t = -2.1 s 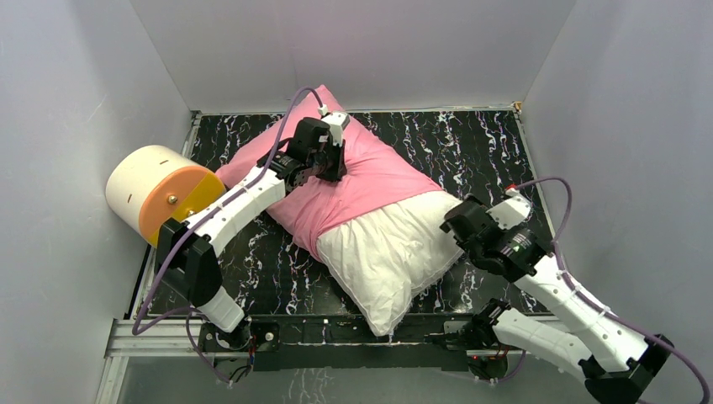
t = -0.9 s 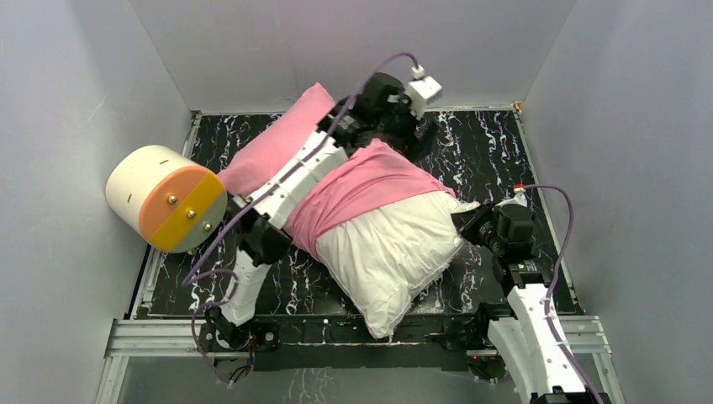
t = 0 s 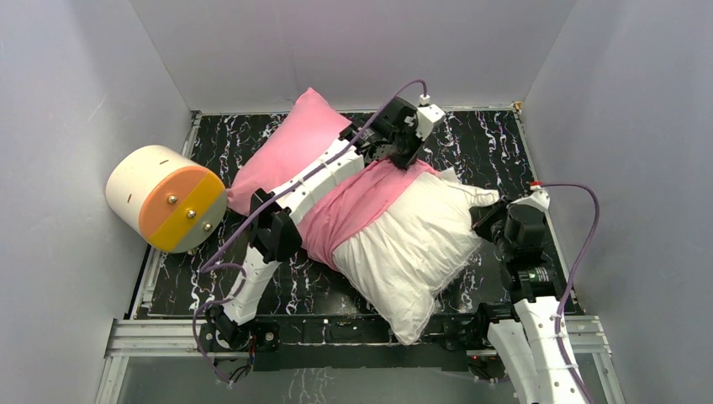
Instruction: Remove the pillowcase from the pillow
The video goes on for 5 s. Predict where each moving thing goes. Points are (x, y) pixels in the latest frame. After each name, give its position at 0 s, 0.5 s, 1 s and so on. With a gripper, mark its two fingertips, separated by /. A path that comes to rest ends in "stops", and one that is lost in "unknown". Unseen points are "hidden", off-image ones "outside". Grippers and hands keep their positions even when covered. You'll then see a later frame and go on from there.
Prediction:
white pillow: (365, 215) (370, 217) (370, 216) (369, 215) (369, 215) (370, 213) (369, 208) (368, 193) (368, 193) (368, 188) (371, 175)
pink pillowcase: (321, 181) (315, 185) (314, 187) (309, 187) (310, 184) (312, 178) (311, 177) (309, 173) (308, 173) (308, 170) (309, 164)
robot's left gripper: (411, 159)/(412, 160) (359, 137)/(369, 141) (375, 143)/(399, 163) (334, 135)/(362, 147) (319, 123)/(351, 133) (302, 219)/(329, 222) (310, 254)/(334, 253) (326, 259)/(352, 260) (330, 250)/(355, 251) (330, 250)/(355, 250) (349, 223)/(372, 221)
robot's right gripper: (476, 209)/(476, 209) (479, 206)/(479, 206) (477, 212)/(477, 212) (477, 207)/(477, 207) (472, 187)/(497, 204) (473, 208)/(495, 231) (455, 239)/(455, 239) (459, 208)/(480, 224) (430, 267)/(447, 286) (438, 233)/(438, 233) (442, 203)/(442, 203)

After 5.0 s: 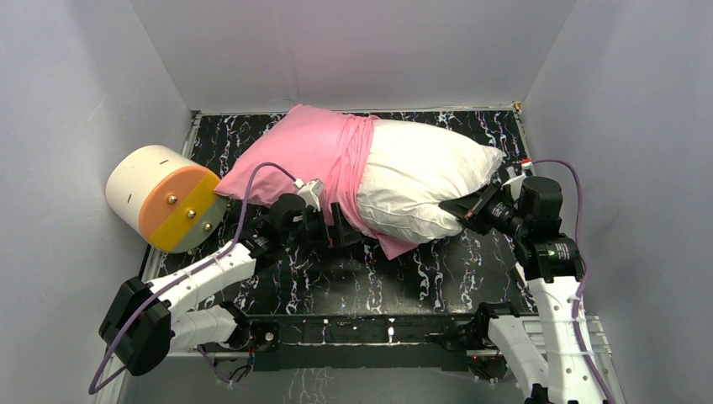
white pillow: (371, 175) (374, 170) (373, 174) (375, 180) (376, 185) (379, 189) (383, 194) (384, 198) (382, 201) (381, 203) (377, 215)
pink pillowcase: (309, 164) (310, 162) (307, 163) (312, 168) (309, 168) (312, 176) (317, 184) (318, 191) (317, 198) (314, 203) (303, 233)
robot's left gripper: (338, 239)/(361, 237) (357, 217)/(362, 216) (314, 214)/(330, 215) (316, 200)/(348, 207) (312, 198)/(330, 202) (328, 219)/(333, 220) (344, 244)/(345, 244) (348, 252)/(360, 257) (346, 168)/(380, 183) (338, 189)/(339, 189) (336, 207)/(337, 208)
robot's right gripper: (442, 204)/(442, 204) (447, 192)/(447, 192) (459, 198)/(459, 198) (456, 220)/(456, 220) (464, 229)/(464, 229) (476, 220)/(483, 224) (447, 171)/(463, 178) (412, 227)/(427, 234) (415, 241)/(427, 247) (416, 241)/(429, 248) (420, 176)/(438, 183)

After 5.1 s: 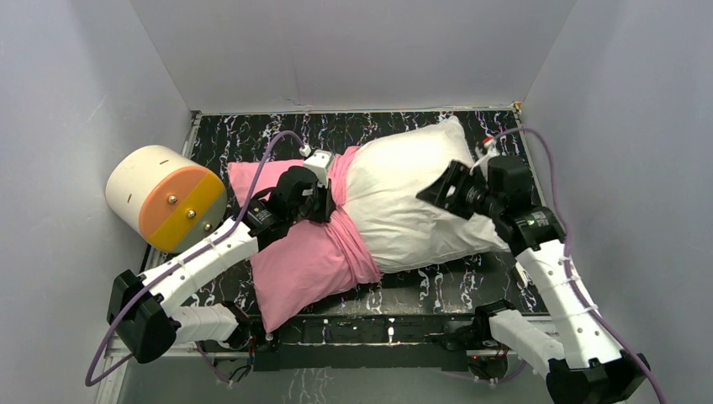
white pillow: (377, 217) (377, 217) (374, 218) (368, 223) (364, 227) (358, 231) (358, 231) (359, 231) (360, 230) (360, 226) (357, 221)
pink pillowcase: (301, 238) (301, 238) (301, 235) (302, 231) (298, 235) (292, 239) (291, 239) (292, 240) (287, 242) (285, 239) (290, 230)
robot's left gripper: (335, 207)/(337, 207) (336, 207)/(337, 208) (322, 198)/(344, 204) (311, 131)/(345, 138) (332, 172)/(333, 172) (294, 163)/(295, 163) (297, 154)/(321, 152) (331, 176)/(337, 177) (300, 167)/(301, 167) (311, 161)/(312, 161) (312, 127)/(338, 129)
robot's right gripper: (418, 195)/(435, 202) (398, 141)/(426, 146) (402, 174)/(413, 177) (403, 178)/(410, 182) (406, 185)/(412, 190) (413, 193)/(416, 196) (412, 192)/(416, 196) (411, 192)/(416, 196) (414, 192)/(418, 197) (388, 202)/(410, 193) (382, 207)/(386, 206)

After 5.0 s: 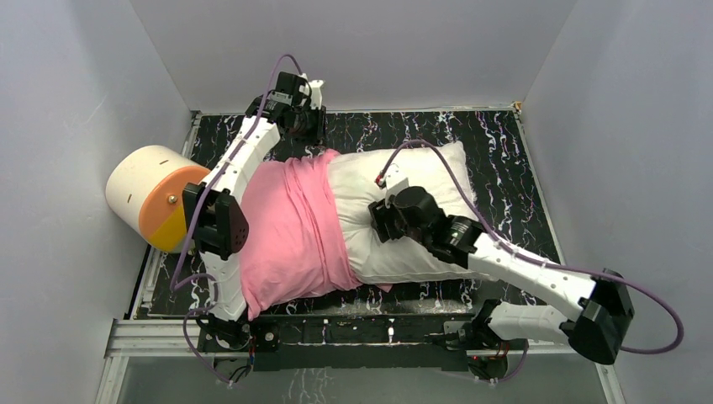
white pillow: (356, 222) (363, 201) (365, 198) (372, 198) (377, 197) stops
pink pillowcase: (290, 231) (301, 209) (304, 199) (304, 192) (304, 187) (305, 190) (306, 193) (305, 196) (303, 202) stops
robot's left gripper: (322, 145)/(327, 145) (301, 152)/(333, 154) (319, 243)/(344, 245) (338, 248)/(361, 251) (333, 244)/(334, 244) (334, 248)/(335, 249) (346, 246)/(348, 247) (346, 244)/(347, 245) (312, 249)/(321, 248) (334, 236)/(364, 241) (329, 239)/(331, 239)
robot's right gripper: (373, 222)/(391, 211) (393, 192)/(395, 193) (394, 190)/(397, 191) (396, 195)/(400, 196) (404, 192)/(407, 193) (405, 204)/(423, 211) (422, 246)/(437, 265) (431, 226)/(431, 226) (436, 212)/(436, 212) (436, 217)/(436, 217) (441, 220)/(441, 220)

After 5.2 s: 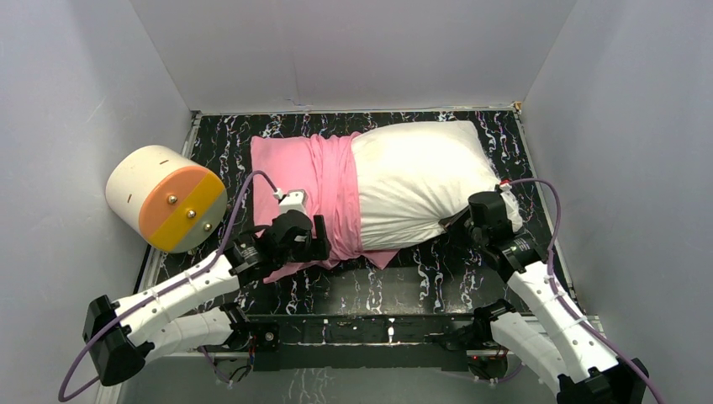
white pillow: (379, 192) (380, 190) (380, 191) (376, 195) (379, 202) (383, 204) (385, 205) (385, 205) (371, 211) (368, 212) (372, 215)
pink pillowcase: (308, 202) (309, 201) (303, 199) (296, 205) (304, 208) (311, 208) (313, 210) (313, 211) (302, 227) (299, 231) (309, 235)
robot's left gripper: (305, 245)/(328, 244) (337, 236)/(369, 238) (321, 242)/(326, 242) (323, 249)/(325, 249) (347, 261)/(349, 262) (331, 256)/(356, 258) (326, 142)/(362, 146) (336, 154)/(348, 155) (310, 161)/(312, 160) (316, 159)/(318, 159) (307, 165)/(309, 165)
robot's right gripper: (443, 222)/(443, 222) (442, 223)/(442, 223) (445, 228)/(445, 228) (430, 216)/(438, 222) (383, 164)/(401, 167) (389, 186)/(397, 187) (391, 191)/(396, 193) (391, 192)/(396, 195) (387, 191)/(398, 196) (370, 133)/(401, 137) (397, 147)/(397, 147)

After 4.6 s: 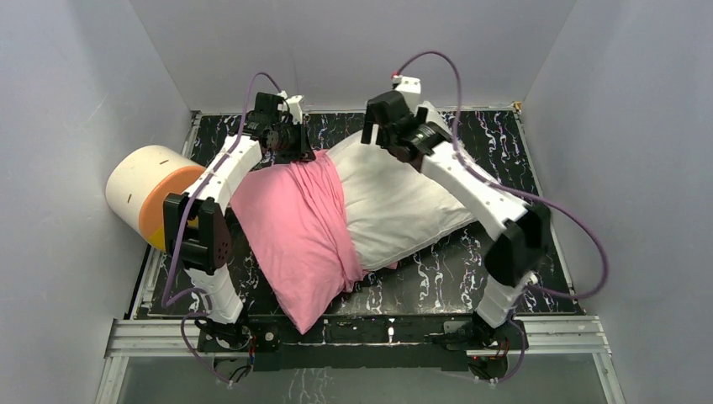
white pillow: (368, 212) (374, 216) (381, 212) (391, 210) (394, 209) (398, 208) (397, 202) (397, 197) stops
pink pillowcase: (300, 231) (312, 236) (311, 229) (316, 228) (310, 228) (302, 224) (300, 215) (303, 202) (303, 195) (303, 190) (307, 191)
robot's left gripper: (316, 159)/(317, 159) (310, 165)/(312, 165) (270, 161)/(290, 157) (305, 172)/(335, 175) (294, 194)/(295, 193) (288, 194)/(289, 194) (290, 176)/(297, 176) (279, 199)/(305, 199) (303, 249)/(328, 248) (325, 244)/(326, 244) (298, 243)/(309, 243)
robot's right gripper: (371, 133)/(403, 137) (395, 148)/(395, 148) (412, 147)/(412, 147) (426, 148)/(426, 149) (429, 153)/(429, 153) (412, 152)/(434, 155) (369, 233)/(389, 221) (375, 221)/(375, 221) (369, 221)/(369, 221) (372, 220)/(372, 220) (386, 218)/(386, 218)

